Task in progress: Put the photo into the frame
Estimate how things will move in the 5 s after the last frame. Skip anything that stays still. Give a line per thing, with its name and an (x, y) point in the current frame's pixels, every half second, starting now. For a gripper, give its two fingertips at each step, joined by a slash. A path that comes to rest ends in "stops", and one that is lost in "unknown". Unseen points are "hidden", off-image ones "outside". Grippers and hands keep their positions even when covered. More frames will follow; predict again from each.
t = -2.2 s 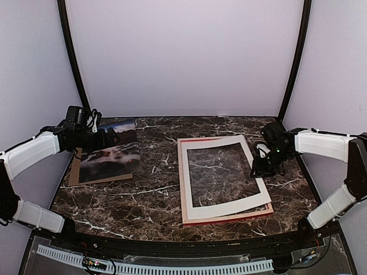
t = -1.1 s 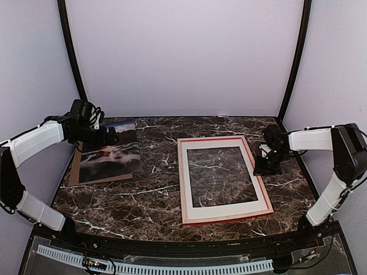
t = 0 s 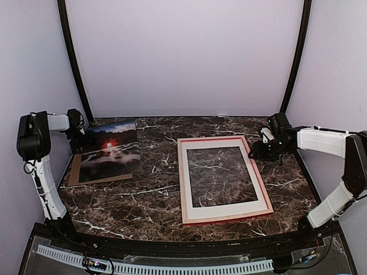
sunset landscape photo: (111, 151) (122, 152) (126, 157) (126, 157) (126, 158) (126, 158) (127, 156) (129, 158) stops
robot's left gripper: (82, 153)/(98, 146) (94, 160)/(110, 157) (97, 172)/(112, 168) (95, 173)/(112, 167) (96, 177)/(113, 171) (98, 180)/(114, 172) (105, 179)/(119, 170) (107, 182)/(120, 173) (111, 169)/(126, 164) (119, 172)/(133, 169) (131, 187)/(144, 185)
robot's right gripper: (249, 156)/(259, 157) (245, 157)/(254, 159) (207, 150)/(218, 149) (158, 158)/(168, 155) (155, 160)/(166, 157) (157, 157)/(168, 154) (161, 166)/(169, 163) (164, 178)/(172, 175) (168, 173)/(178, 169) (174, 166)/(184, 164) (175, 163)/(185, 160)

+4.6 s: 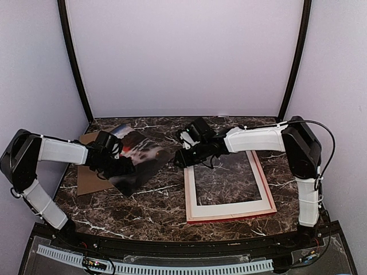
red-edged wooden picture frame: (223, 175) (223, 175) (223, 175) (223, 175) (223, 175) (223, 175) (223, 175) (231, 174) (240, 173) stops
white mat border: (223, 174) (223, 174) (223, 174) (223, 174) (223, 174) (223, 174) (223, 174) (231, 173) (240, 171) stops
sunset landscape photo: (130, 158) (130, 158) (130, 158) (130, 157) (133, 156) (136, 164) (134, 175) (134, 179) (135, 179) (136, 178) (140, 177)
brown backing board: (108, 159) (108, 159) (108, 159) (108, 159) (110, 158) (114, 167) (114, 179) (114, 182) (114, 182) (115, 180) (119, 177)
robot's left gripper: (122, 174)/(136, 171) (133, 191)/(146, 190) (115, 187)/(132, 185) (96, 180)/(113, 175) (102, 183)/(115, 179) (112, 194)/(124, 191) (113, 210)/(124, 207) (101, 205)/(119, 199) (96, 200)/(116, 192) (103, 204)/(120, 196) (111, 196)/(127, 188)
robot's right gripper: (175, 164)/(185, 161) (175, 163)/(185, 161) (175, 164)/(184, 161) (178, 170)/(187, 167) (180, 166)/(190, 163) (180, 167)/(189, 164) (173, 180)/(182, 176) (182, 174)/(192, 171) (177, 167)/(188, 164) (169, 167)/(178, 164) (176, 183)/(182, 182)

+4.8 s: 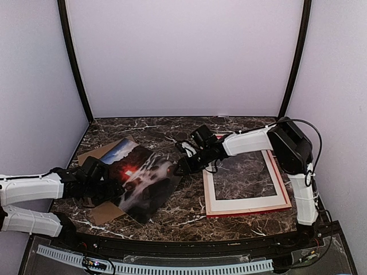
sunset landscape photo: (138, 178) (144, 177) (150, 176) (154, 175) (156, 176) (155, 171) (172, 157) (170, 157) (168, 159) (167, 165) (166, 171)
brown backing board: (118, 177) (120, 176) (121, 174) (123, 175) (126, 176) stops
robot's left gripper: (109, 200)/(125, 191) (113, 194)/(129, 187) (113, 193)/(131, 186) (126, 204)/(142, 195) (138, 209)/(154, 199) (131, 206)/(147, 196) (133, 156)/(149, 147) (147, 142)/(162, 134) (135, 141)/(148, 128) (128, 162)/(141, 147) (128, 172)/(140, 158)
robot's right gripper: (174, 175)/(181, 173) (180, 188)/(185, 187) (184, 179)/(187, 179) (187, 176)/(190, 177) (189, 177)/(192, 178) (187, 164)/(189, 165) (200, 138)/(203, 137) (210, 123)/(213, 121) (174, 168)/(177, 165) (164, 175)/(167, 172) (159, 183)/(162, 179)

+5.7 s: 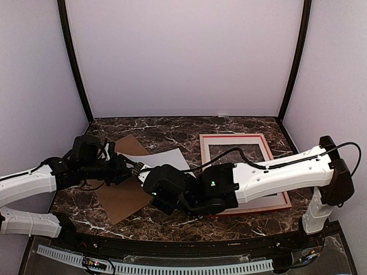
red-edged wooden picture frame: (240, 173) (240, 173) (240, 173) (240, 173) (240, 173) (237, 173) (225, 173) (219, 174) stops
white mat border: (240, 171) (240, 171) (240, 171) (240, 171) (240, 171) (237, 171) (225, 172) (219, 172) stops
sunset landscape photo: (163, 175) (163, 172) (162, 168) (162, 159) (164, 150) (165, 147) (165, 143) (199, 137) (223, 151) (227, 174) (224, 172)
robot's left gripper: (134, 173)/(138, 166) (138, 169)/(138, 168) (136, 160)/(137, 159) (138, 141)/(139, 141) (144, 133)/(145, 133) (145, 133)/(145, 133) (151, 117)/(151, 117) (191, 108)/(191, 108) (216, 124)/(216, 123) (201, 160)/(201, 160) (195, 163)/(195, 163)
robot's right gripper: (155, 190)/(158, 184) (149, 203)/(159, 188) (158, 204)/(173, 183) (236, 148)/(254, 146) (264, 160)/(279, 164) (266, 165)/(274, 167) (256, 168)/(261, 169) (249, 166)/(261, 169) (274, 152)/(286, 157) (274, 153)/(287, 159) (273, 156)/(285, 162)

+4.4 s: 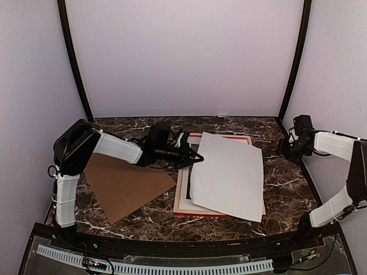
sunset landscape photo: (228, 175) (224, 172) (222, 171) stops
robot's left gripper: (203, 160)/(203, 160) (196, 164)/(196, 163) (193, 162)/(193, 162) (192, 163)/(192, 162) (192, 163)/(192, 162) (190, 166)/(190, 166) (190, 165)/(191, 165) (189, 166)/(195, 162) (186, 168)/(196, 162) (179, 167)/(194, 163) (171, 188)/(189, 190)
robot's right gripper: (275, 152)/(287, 158) (273, 156)/(285, 162) (271, 156)/(284, 162) (271, 156)/(283, 162) (271, 157)/(283, 162) (270, 157)/(282, 162) (270, 157)/(282, 162) (270, 157)/(282, 163) (265, 158)/(278, 163) (257, 159)/(269, 163) (255, 161)/(267, 165)

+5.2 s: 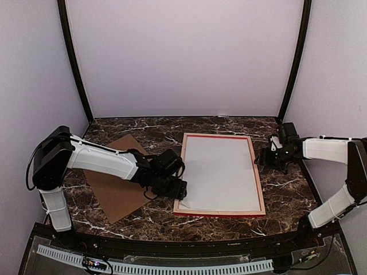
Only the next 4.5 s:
brown backing board: (124, 176) (124, 176) (124, 176) (124, 176) (124, 176) (124, 176) (125, 176) (126, 175) (130, 173) (132, 166)
robot's left gripper: (168, 191)/(185, 194) (166, 194)/(183, 198) (165, 195)/(182, 199) (163, 180)/(184, 185) (122, 165)/(143, 163) (95, 175)/(113, 165) (91, 188)/(107, 177) (93, 187)/(107, 175) (98, 184)/(108, 172) (98, 169)/(106, 157)
robot's right gripper: (255, 162)/(267, 165) (254, 161)/(267, 165) (254, 162)/(266, 165) (246, 157)/(259, 159) (192, 154)/(207, 152) (152, 165)/(166, 161) (153, 172)/(166, 168) (151, 172)/(163, 169) (157, 172)/(169, 170) (161, 172)/(172, 170)

